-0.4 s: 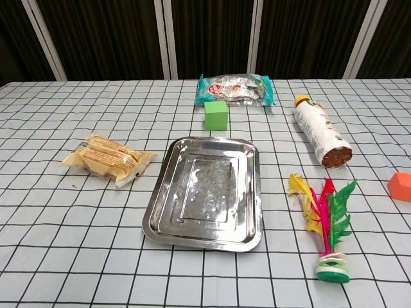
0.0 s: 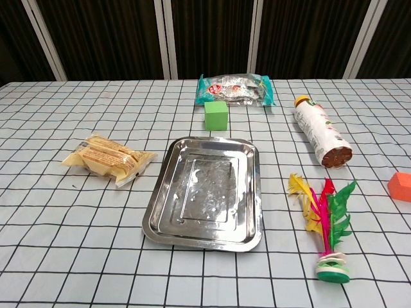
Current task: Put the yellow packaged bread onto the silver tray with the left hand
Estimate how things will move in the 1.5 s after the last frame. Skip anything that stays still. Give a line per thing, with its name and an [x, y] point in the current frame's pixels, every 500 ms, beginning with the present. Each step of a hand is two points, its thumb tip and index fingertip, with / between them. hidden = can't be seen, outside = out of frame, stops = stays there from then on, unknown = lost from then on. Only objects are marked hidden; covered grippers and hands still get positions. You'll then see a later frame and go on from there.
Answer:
yellow packaged bread: [109, 159] [109, 159] [114, 157] [161, 155]
left robot hand: outside [74, 184]/[109, 121] [97, 172]/[122, 125] [150, 166]/[171, 125]

